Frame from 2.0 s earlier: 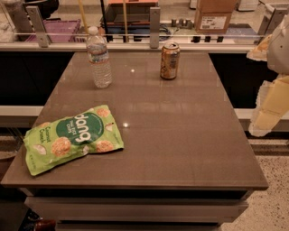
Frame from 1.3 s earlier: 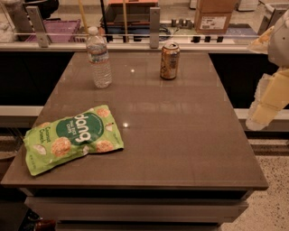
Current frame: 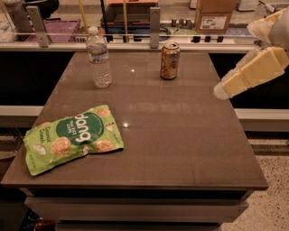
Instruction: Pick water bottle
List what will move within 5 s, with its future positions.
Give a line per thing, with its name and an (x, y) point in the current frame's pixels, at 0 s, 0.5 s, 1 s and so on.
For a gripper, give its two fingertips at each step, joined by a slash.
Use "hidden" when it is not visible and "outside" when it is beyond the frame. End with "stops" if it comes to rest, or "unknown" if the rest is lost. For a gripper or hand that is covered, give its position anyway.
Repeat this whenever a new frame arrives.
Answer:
robot gripper: (218, 93)/(249, 28) (197, 80)/(240, 19) (189, 76)/(234, 15) (176, 75)/(220, 15) (151, 75)/(196, 18) (133, 70)/(183, 24) (118, 63)/(168, 30) (107, 59)/(154, 30) (97, 55)/(141, 31) (91, 57)/(132, 32) (87, 56)/(125, 33)

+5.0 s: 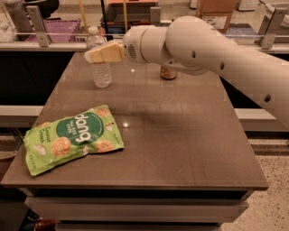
clear plastic water bottle: (99, 59) (99, 59) (99, 59) (99, 59) (99, 59) (97, 59) (96, 59) (95, 60) (97, 54) (100, 44) (101, 32)
robot gripper: (87, 56)/(125, 33) (82, 53)/(118, 31) (79, 50)/(112, 30) (74, 51)/(106, 30) (71, 51)/(102, 31) (77, 46)/(90, 36) (78, 45)/(89, 37) (77, 46)/(88, 37) (79, 40)/(90, 31) (80, 29)/(92, 21) (80, 15)/(92, 8)

